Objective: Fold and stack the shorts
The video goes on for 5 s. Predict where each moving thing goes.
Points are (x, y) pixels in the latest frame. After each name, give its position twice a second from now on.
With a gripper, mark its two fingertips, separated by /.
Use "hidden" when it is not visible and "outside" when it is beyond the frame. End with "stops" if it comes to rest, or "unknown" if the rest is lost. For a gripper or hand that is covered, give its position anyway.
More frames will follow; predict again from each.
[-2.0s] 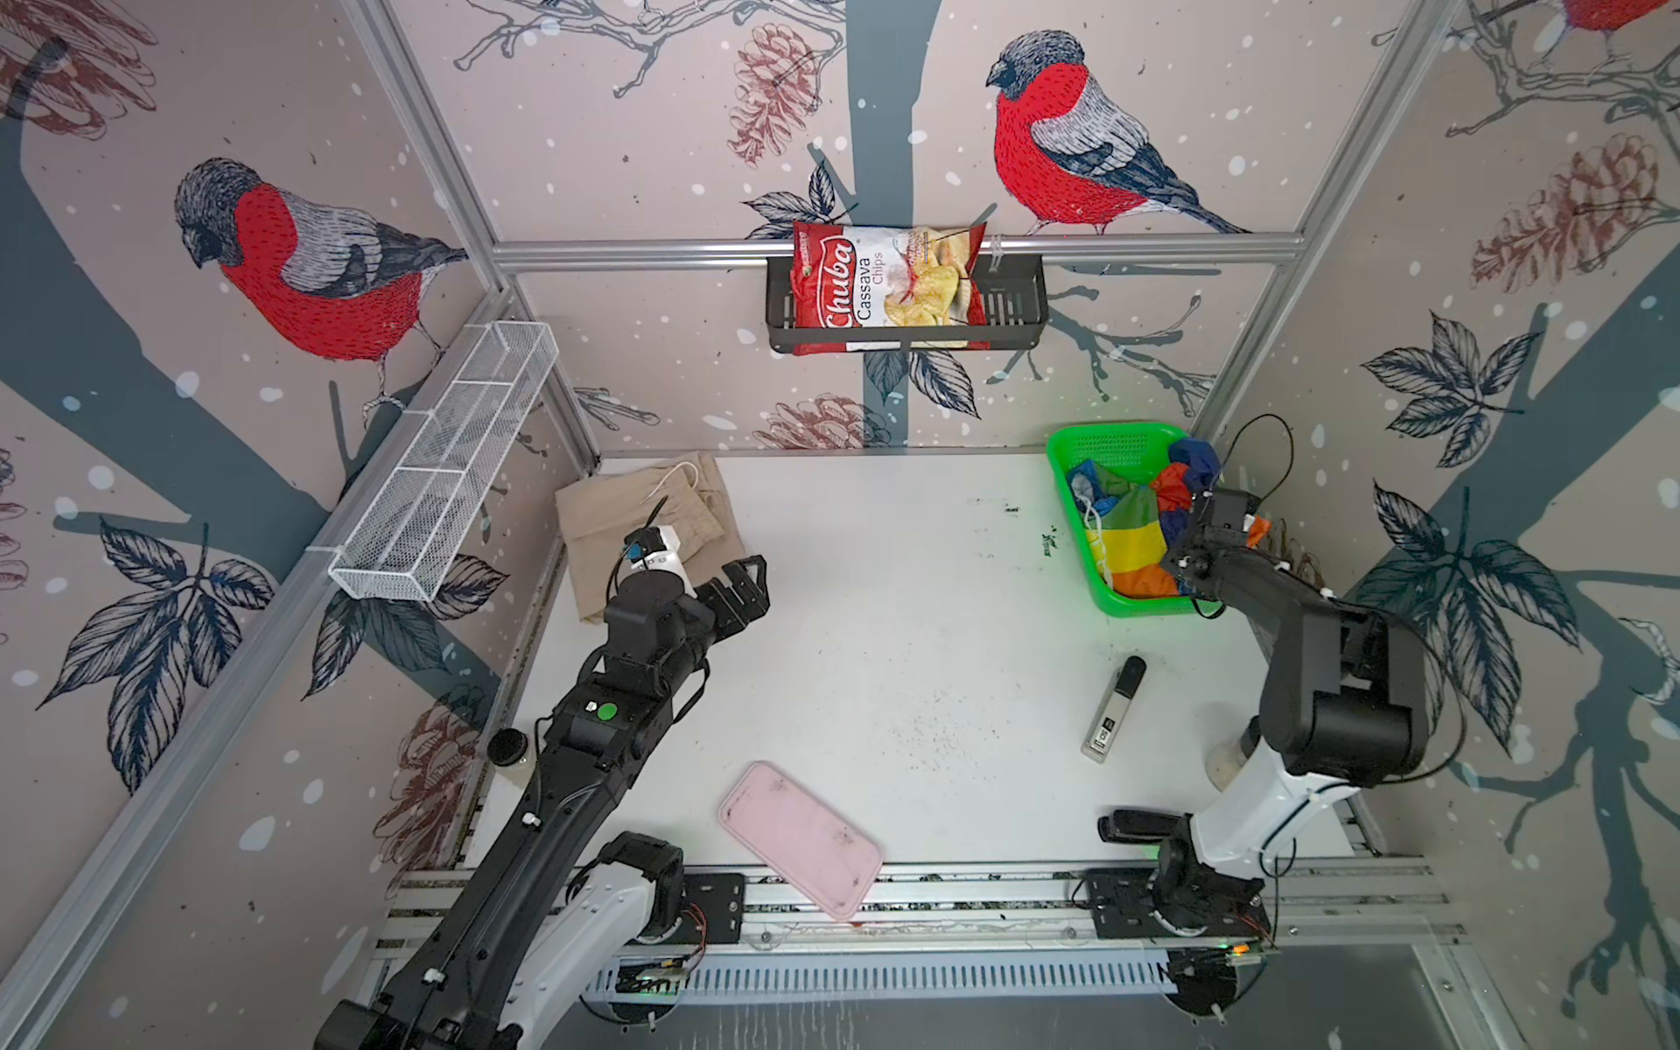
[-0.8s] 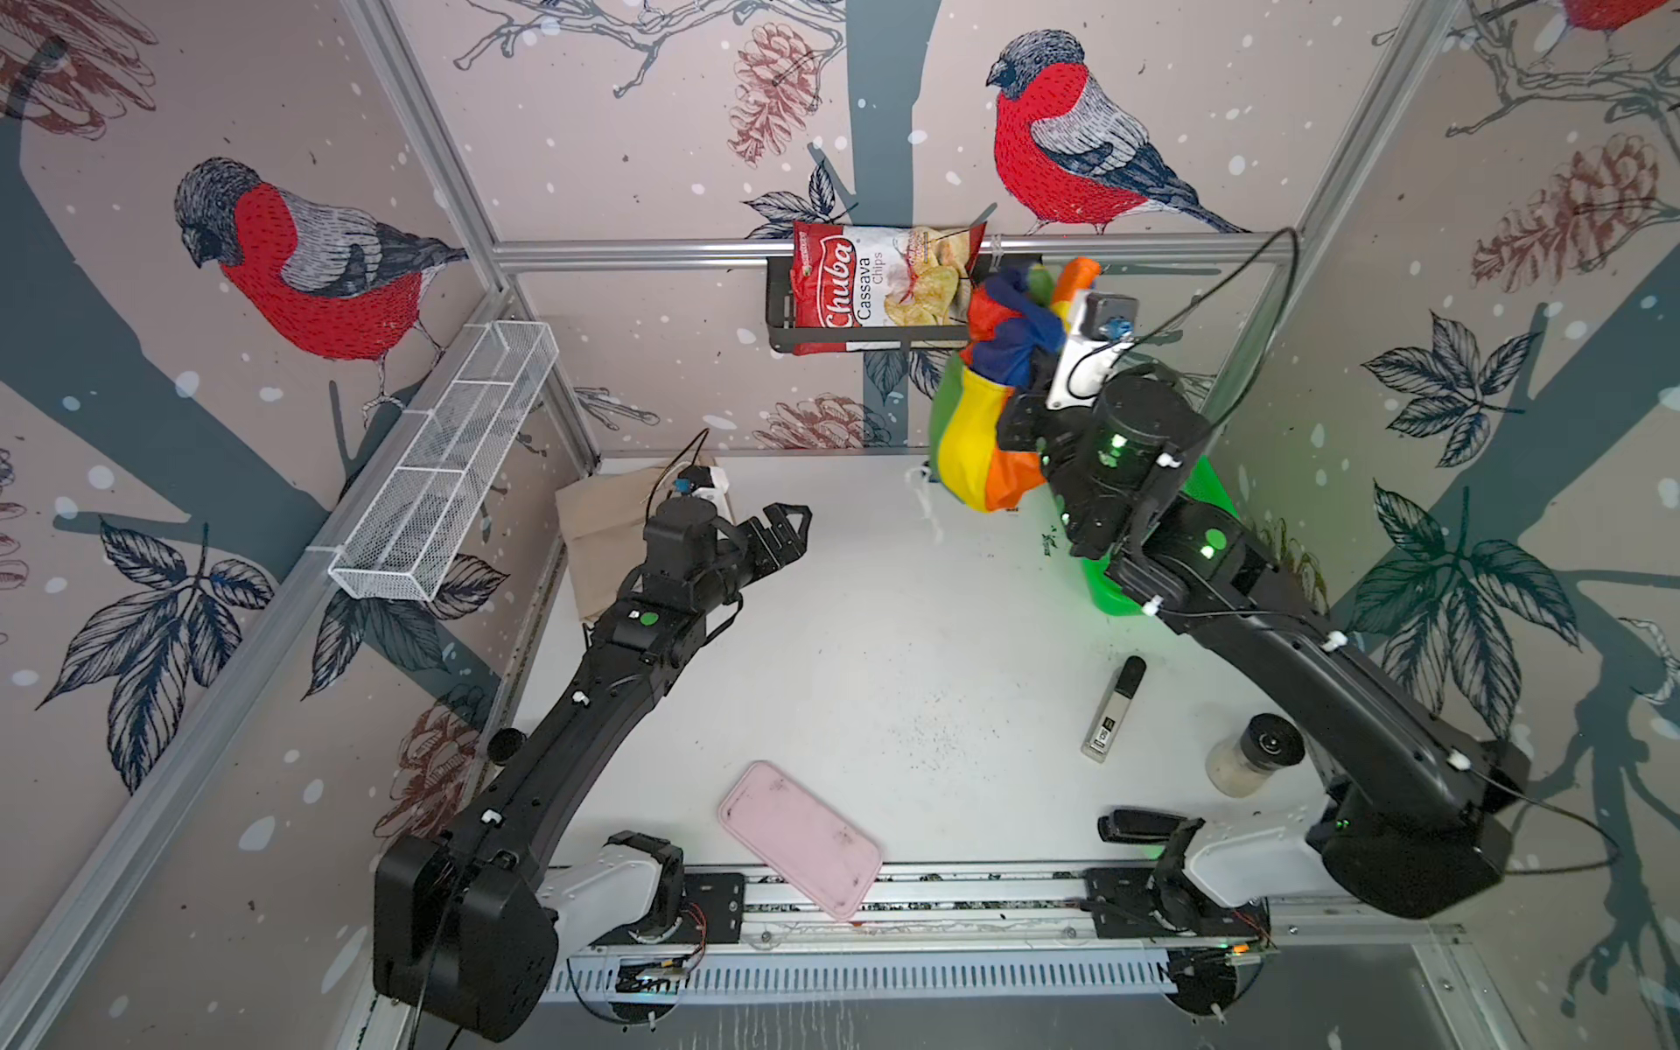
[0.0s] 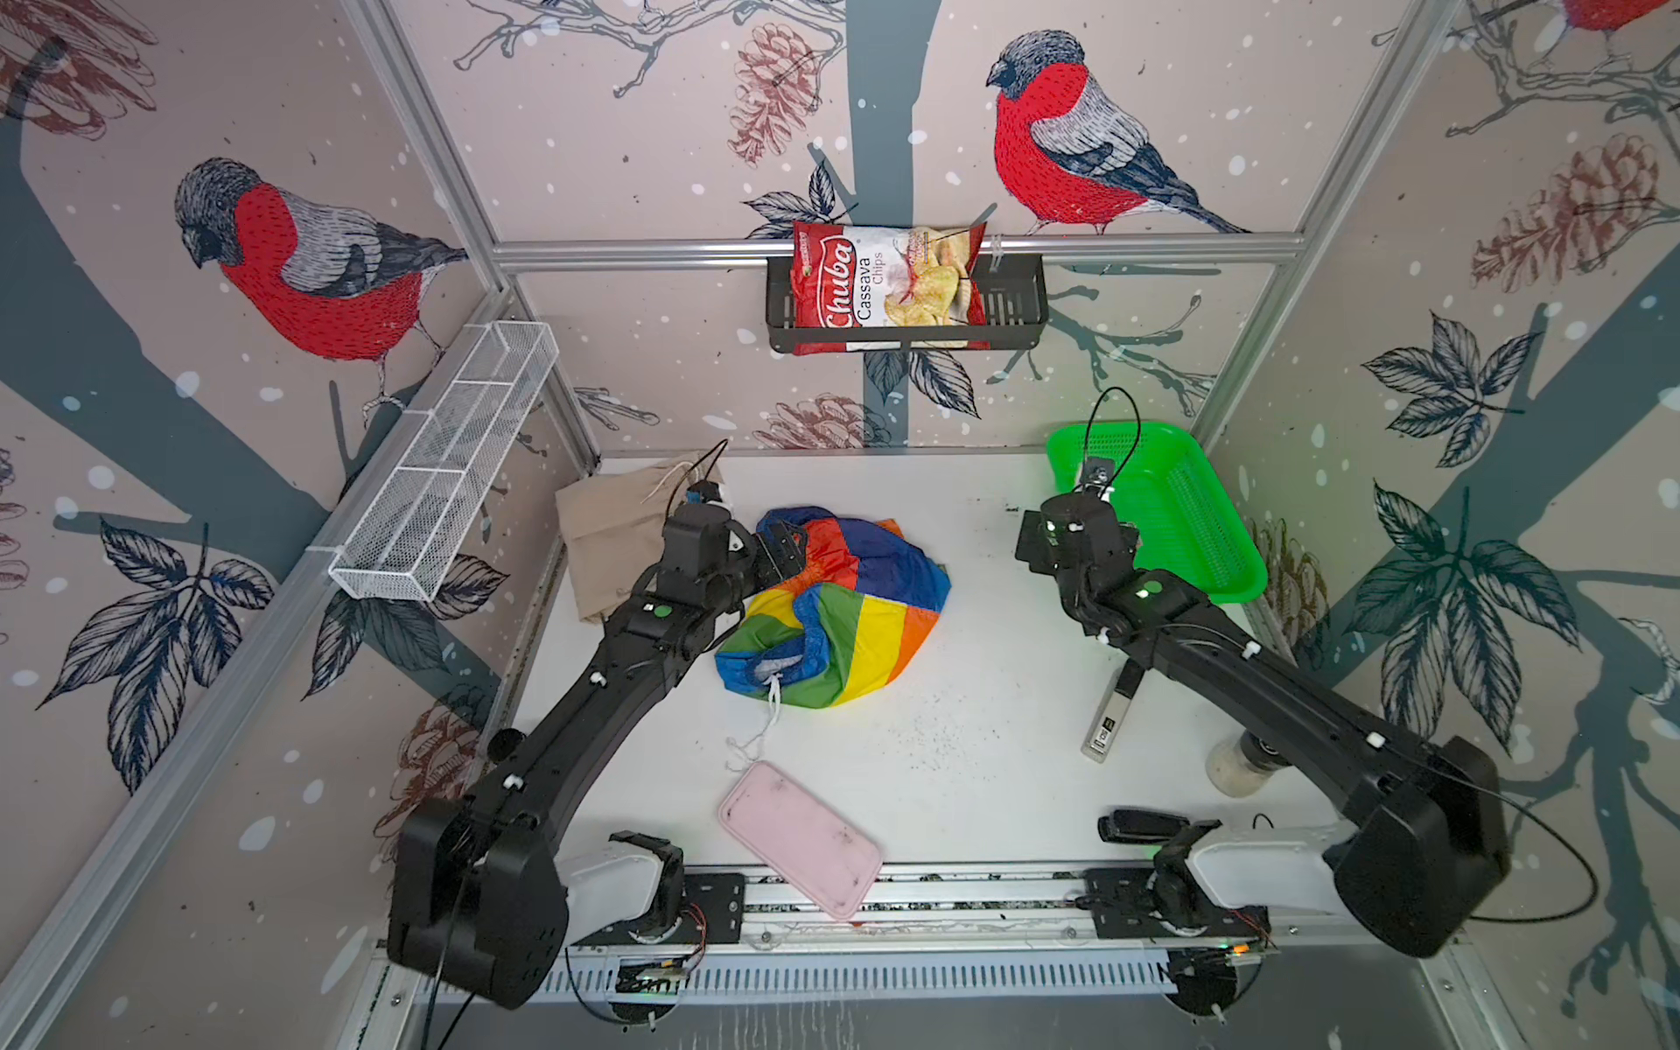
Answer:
rainbow striped shorts: (835, 606) (835, 606) (853, 570) (898, 436) (939, 404) (936, 453) (926, 493) (909, 570) (903, 587) (904, 586) (921, 581)
robot's left gripper: (755, 557)/(804, 533) (789, 635)/(838, 620) (846, 555)/(850, 554) (900, 362)/(904, 361) (917, 315)/(921, 314) (944, 359)/(948, 358) (902, 429)/(912, 431) (838, 483)/(891, 497) (712, 600)/(776, 588) (765, 592)/(815, 571) (802, 594)/(840, 575)
robot's right gripper: (1035, 517)/(1102, 527) (999, 529)/(1060, 537) (1006, 528)/(1067, 538) (997, 522)/(1058, 532) (982, 512)/(1040, 521) (988, 515)/(1045, 525) (1047, 505)/(1113, 520) (1042, 510)/(1107, 523) (995, 523)/(1057, 530) (846, 560)/(901, 542) (930, 582)/(932, 582)

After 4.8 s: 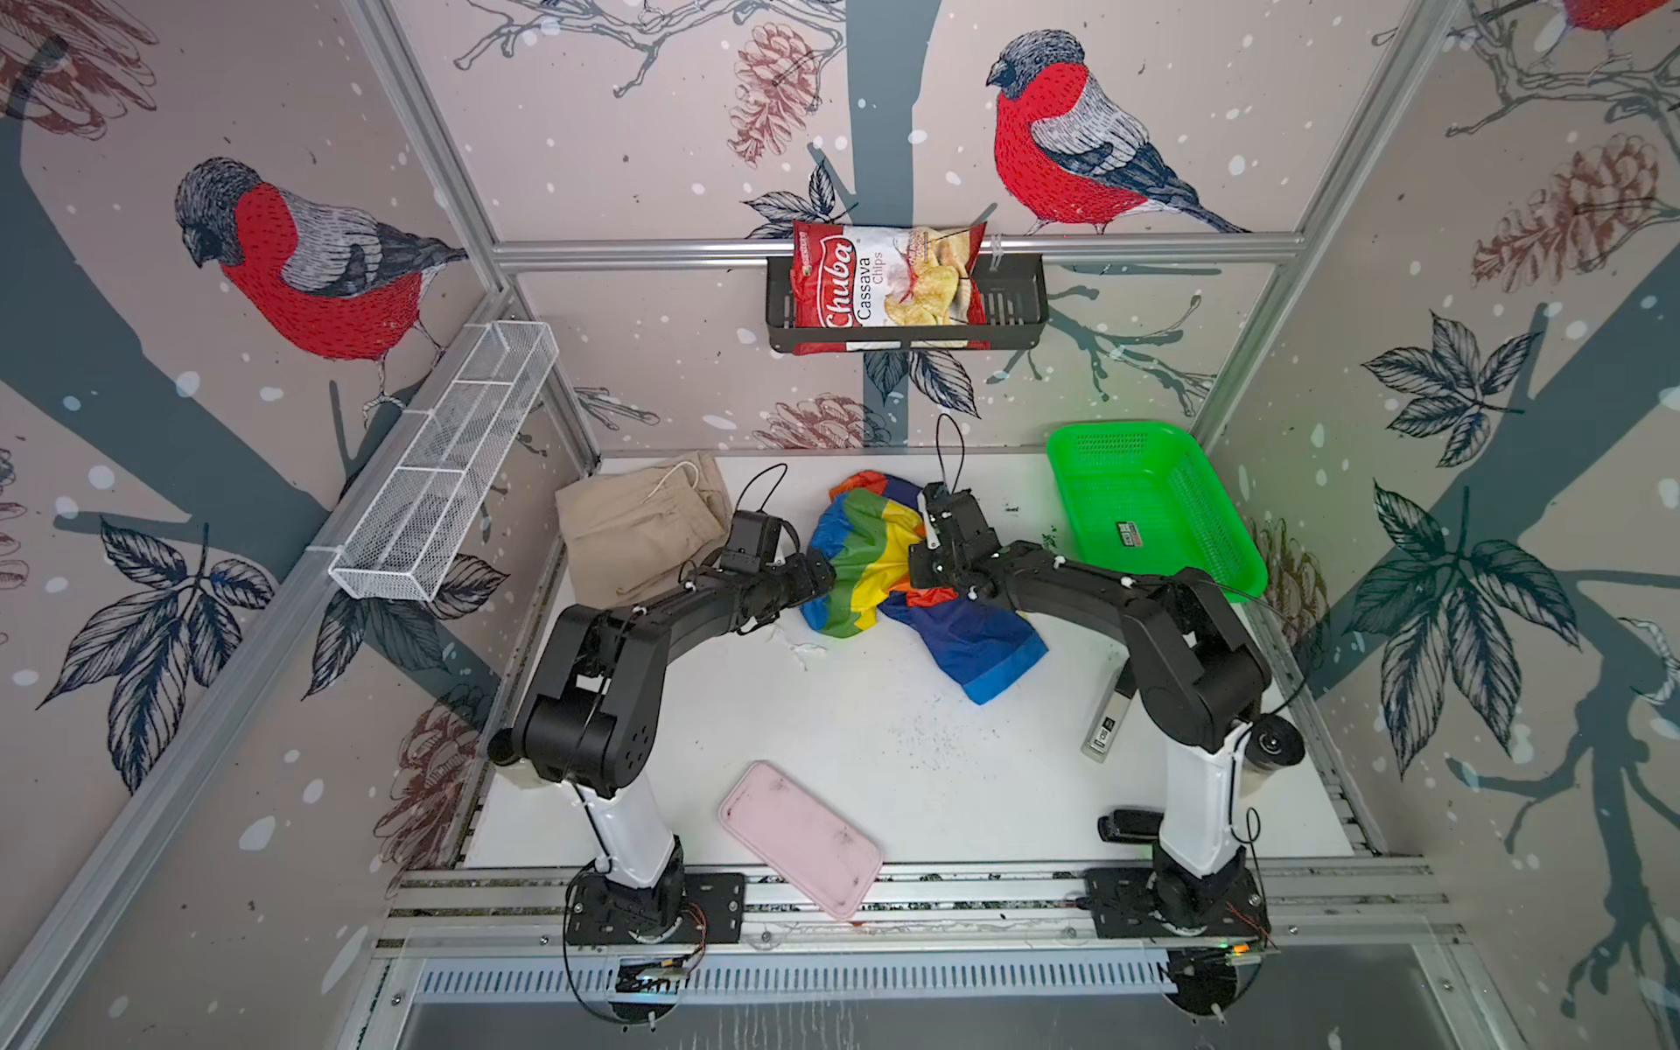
rainbow striped shorts: (913, 580) (933, 582) (905, 545) (869, 524) (869, 514) (887, 515) (924, 517) (923, 532) (922, 547) stops
robot's left gripper: (788, 594)/(833, 573) (831, 573)/(833, 572) (816, 433)/(818, 432) (839, 370)/(842, 369) (833, 361)/(836, 359) (809, 358)/(812, 357) (775, 402)/(778, 401) (792, 457)/(794, 456) (783, 518)/(806, 502) (750, 533)/(789, 508) (815, 535)/(847, 519)
robot's right gripper: (915, 558)/(918, 558) (932, 583)/(934, 583) (969, 466)/(978, 467) (925, 527)/(991, 516) (836, 631)/(899, 603) (856, 523)/(878, 522) (1035, 465)/(1037, 465) (1028, 485)/(1030, 485) (970, 498)/(996, 500) (974, 473)/(1026, 475) (978, 460)/(1026, 461)

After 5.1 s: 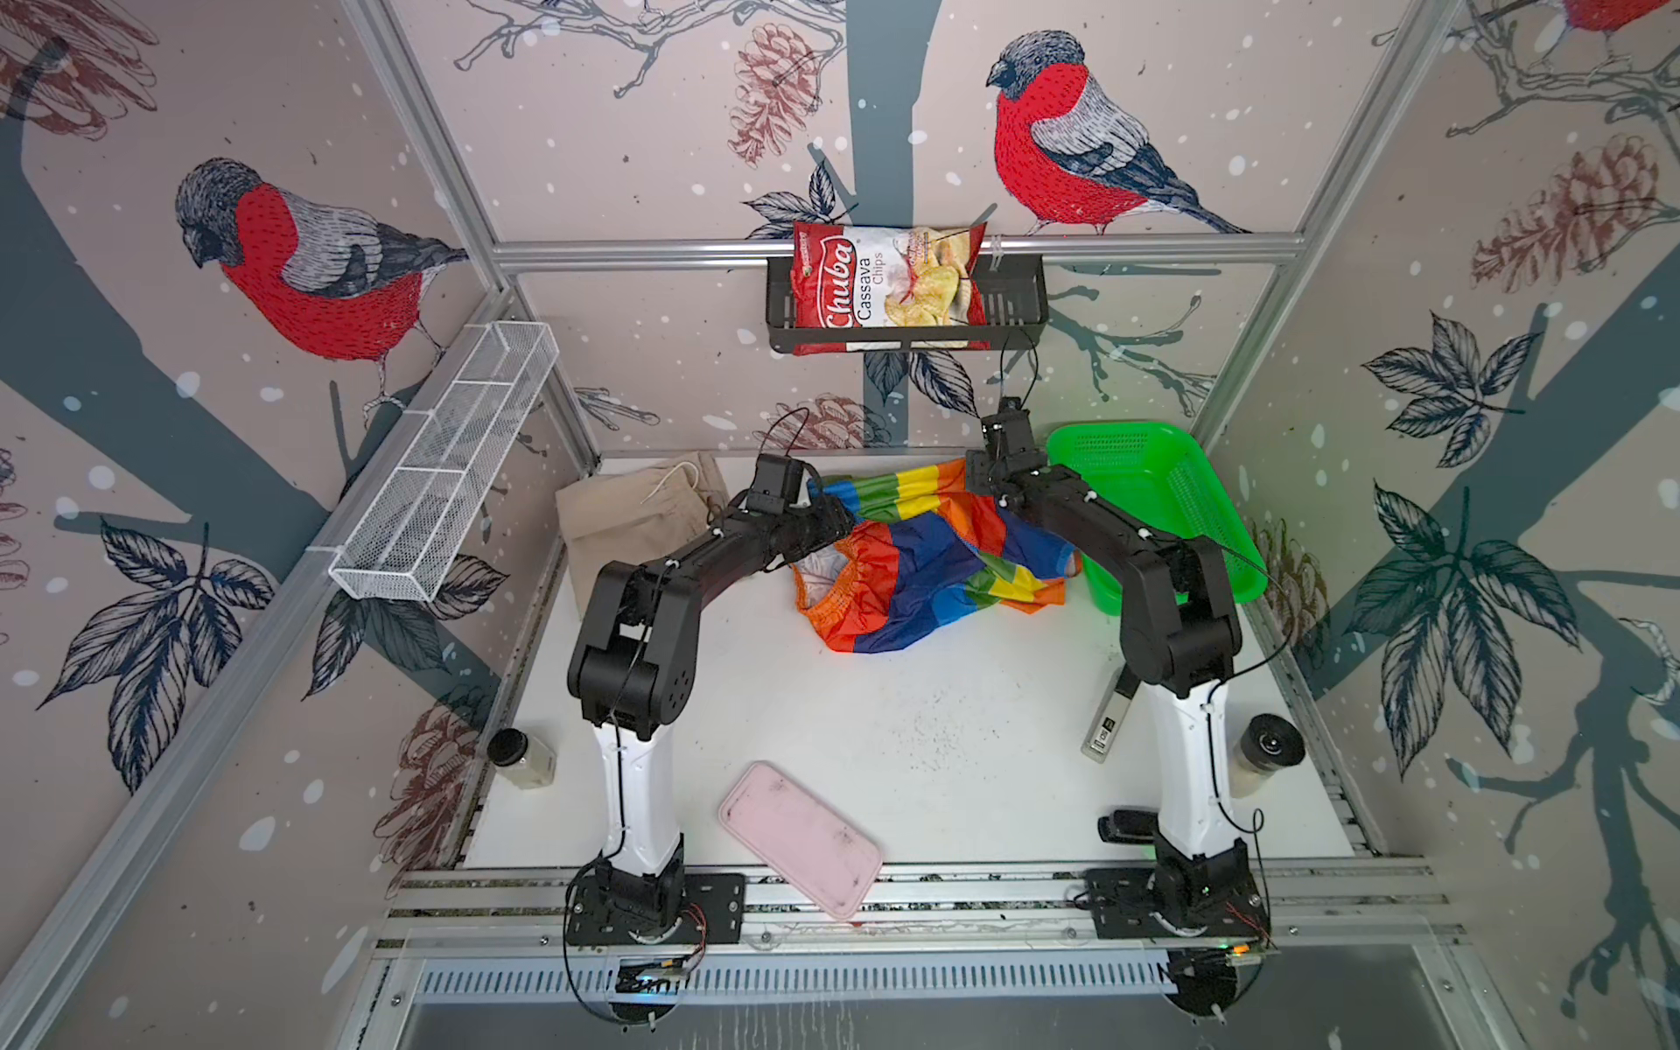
rainbow striped shorts: (932, 554) (934, 549) (928, 534) (894, 522) (876, 528) (877, 521) (900, 505) (939, 502) (939, 513) (924, 528) (911, 570)
robot's left gripper: (825, 534)/(854, 518) (839, 528)/(859, 517) (854, 497)/(855, 496) (790, 473)/(790, 472) (771, 490)/(771, 489) (767, 486)/(768, 485) (739, 432)/(739, 431) (761, 375)/(761, 374) (786, 377)/(787, 376) (769, 391)/(769, 391) (766, 652)/(767, 651)
robot's right gripper: (977, 463)/(1024, 464) (974, 464)/(1019, 465) (980, 461)/(1029, 463) (1020, 478)/(1081, 489) (1008, 554)/(1046, 562) (992, 544)/(1006, 548) (1088, 441)/(1090, 442) (1172, 411)/(1174, 412) (1124, 407)/(1125, 408) (1148, 451)/(1150, 451) (1098, 620)/(1100, 621)

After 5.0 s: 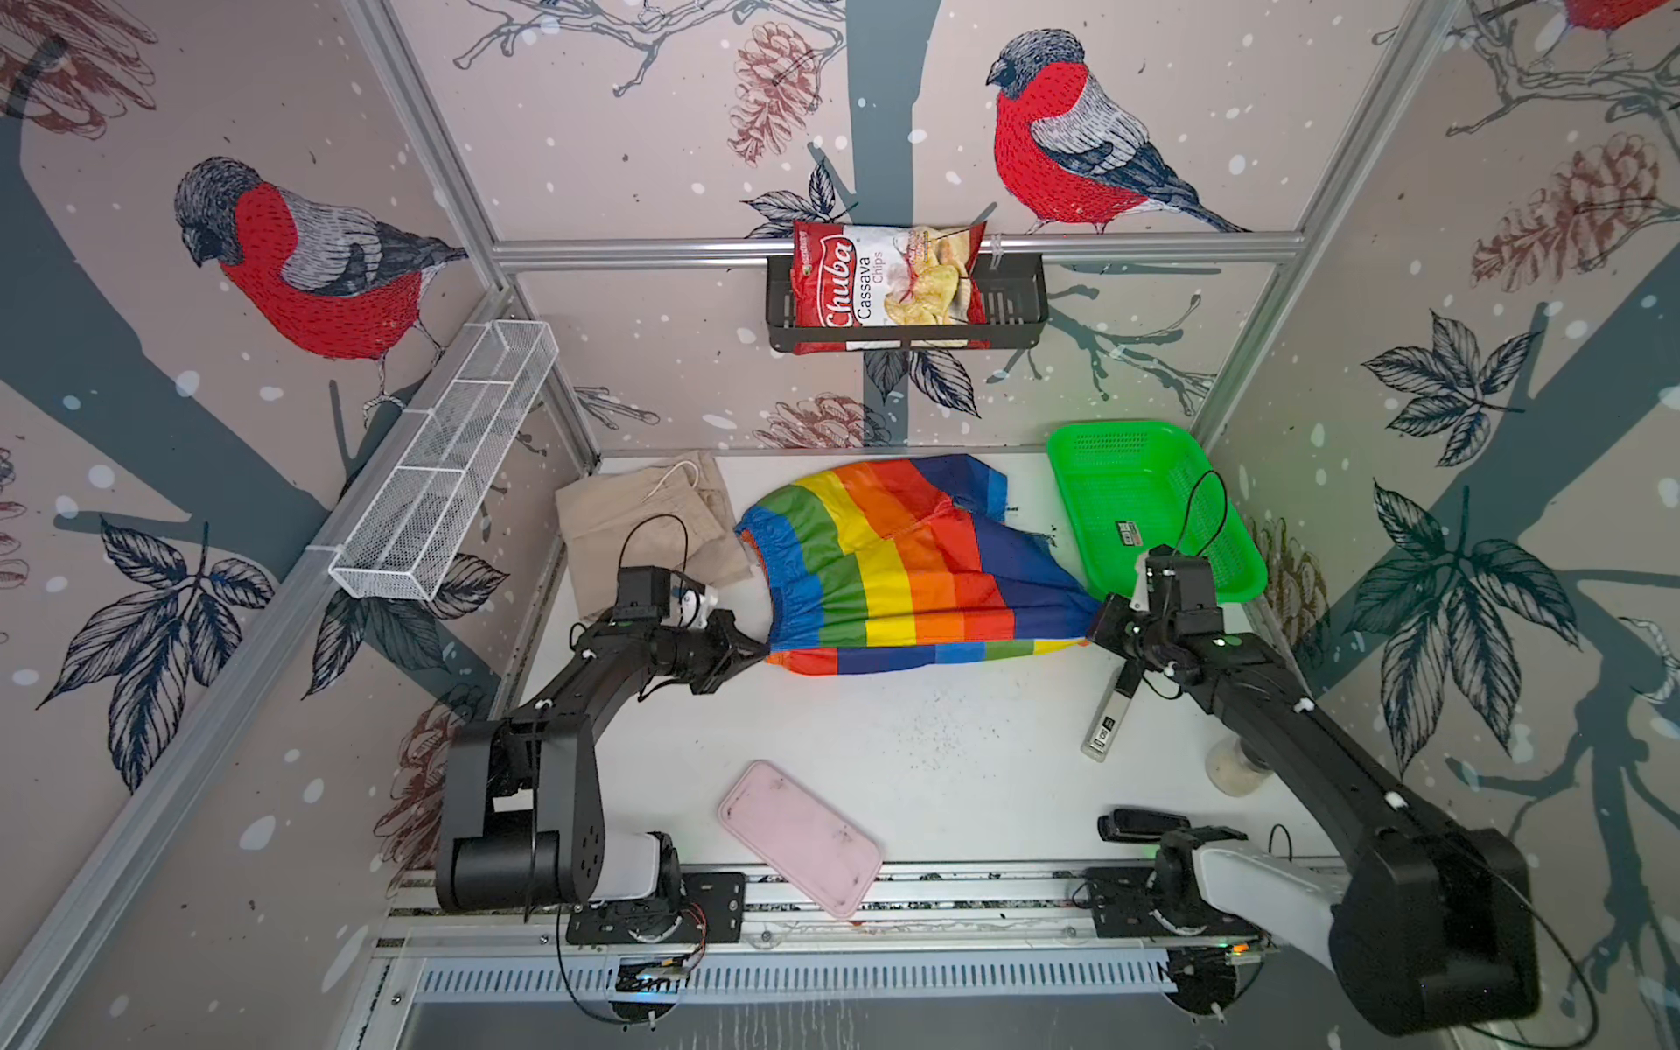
rainbow striped shorts: (911, 570) (913, 598) (913, 598) (913, 598) (922, 601) (913, 616) (898, 637) (892, 648) (892, 648) (892, 648) (900, 625)
robot's left gripper: (766, 652)/(767, 651) (750, 708)/(781, 679) (746, 643)/(780, 620) (741, 595)/(776, 571) (743, 572)/(780, 550) (766, 557)/(788, 545) (776, 535)/(778, 535) (759, 535)/(761, 534) stops
robot's right gripper: (1098, 620)/(1100, 621) (1099, 598)/(1142, 618) (1023, 598)/(1062, 606) (1008, 655)/(1045, 661) (992, 561)/(1037, 570) (971, 501)/(1011, 509) (976, 576)/(979, 576) (1003, 558)/(1047, 569) (994, 521)/(1032, 532) (954, 513)/(955, 513) (1011, 460)/(1012, 460)

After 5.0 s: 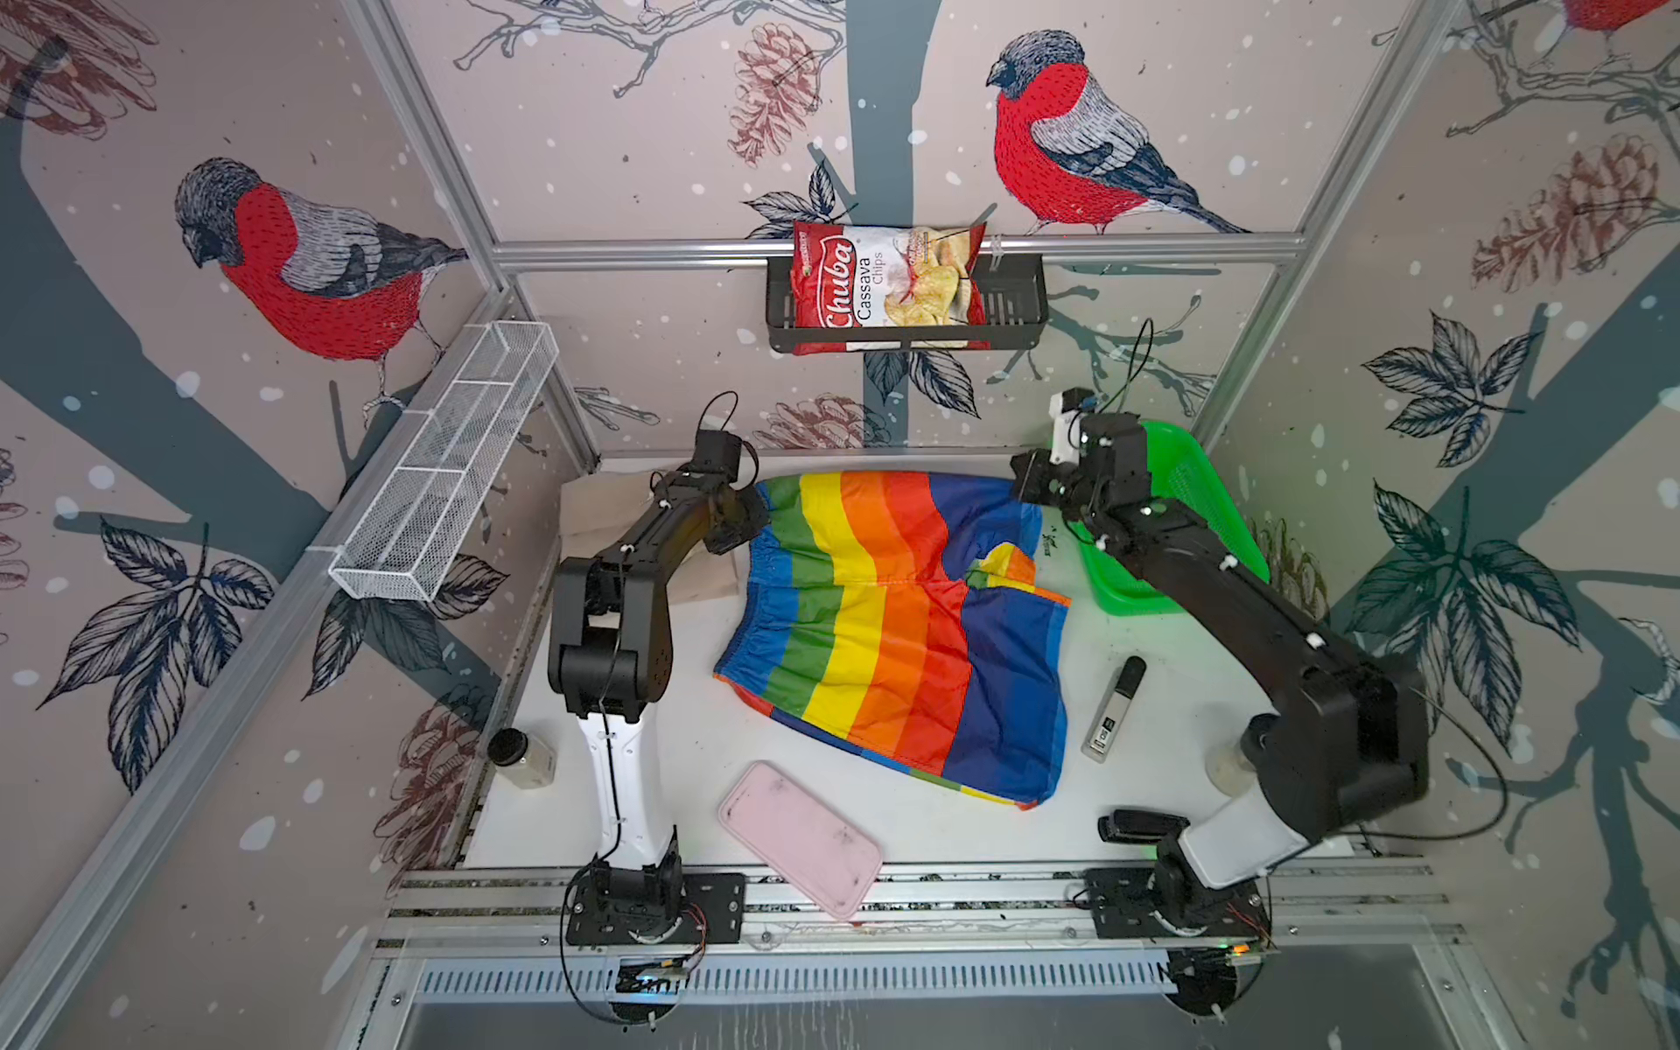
rainbow striped shorts: (900, 625) (892, 656) (892, 656) (895, 659) (910, 634) (917, 614) (921, 610) (921, 614) (912, 610) (900, 606) (898, 606)
robot's left gripper: (749, 530)/(751, 529) (740, 545)/(742, 544) (740, 553)/(742, 552) (745, 551)/(746, 550) (749, 550)/(750, 549) (765, 530)/(767, 530) (750, 506)/(774, 492) (809, 503)/(819, 498) (777, 518)/(782, 515) (754, 494)/(770, 483) (761, 545)/(784, 533)
robot's right gripper: (1011, 461)/(1012, 461) (990, 644)/(1006, 646) (1015, 584)/(1052, 596) (985, 566)/(1001, 573) (1036, 458)/(1037, 458) (1000, 411)/(1017, 419) (1011, 394)/(1051, 409) (985, 500)/(1002, 504) (991, 569)/(1004, 573) (991, 512)/(1007, 515) (1015, 630)/(1036, 632)

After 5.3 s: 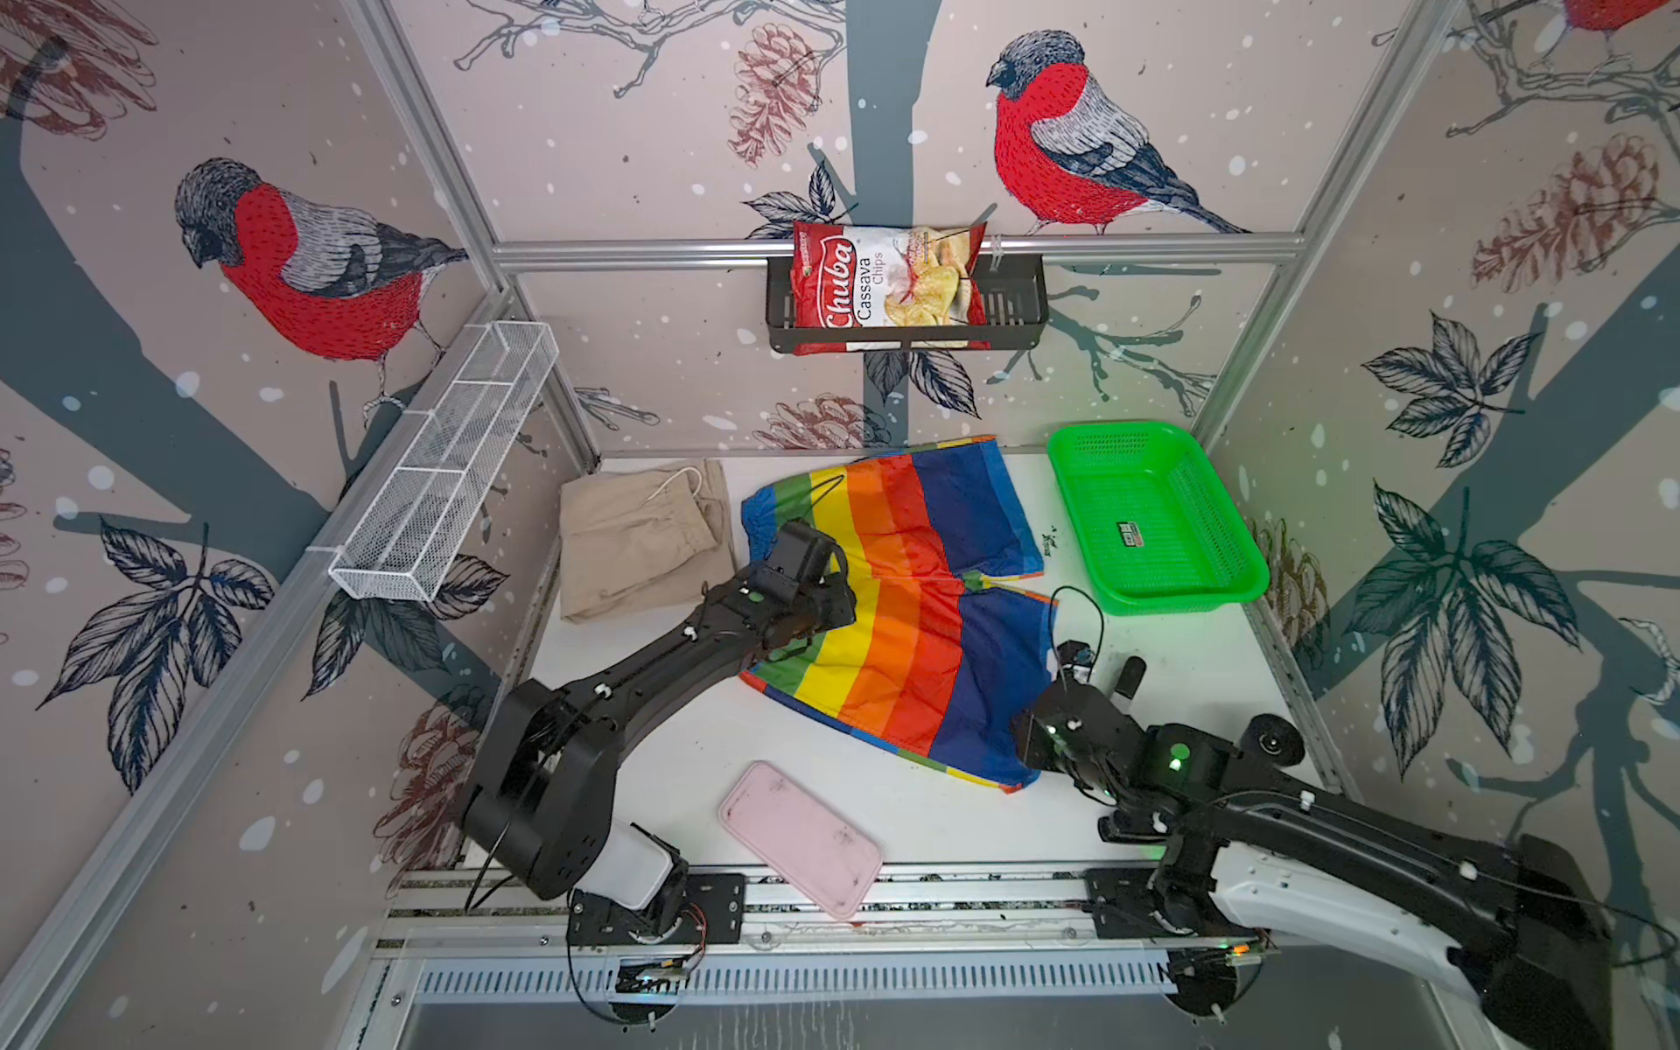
robot's left gripper: (830, 605)/(855, 598) (914, 641)/(937, 638) (929, 648)/(951, 647) (933, 650)/(954, 649) (934, 651)/(955, 649) (936, 650)/(956, 648) (937, 648)/(956, 646) (937, 643)/(954, 641) (939, 640)/(955, 638) (940, 636)/(956, 634) (893, 626)/(925, 623)
robot's right gripper: (1010, 720)/(1035, 725) (998, 766)/(1029, 774) (994, 766)/(1026, 778) (1014, 780)/(1037, 791) (1033, 770)/(1050, 782) (1032, 763)/(1046, 774) (1028, 761)/(1030, 763) (1041, 743)/(1044, 743) (1025, 726)/(1035, 726) (1044, 691)/(1085, 705) (1040, 778)/(1043, 778)

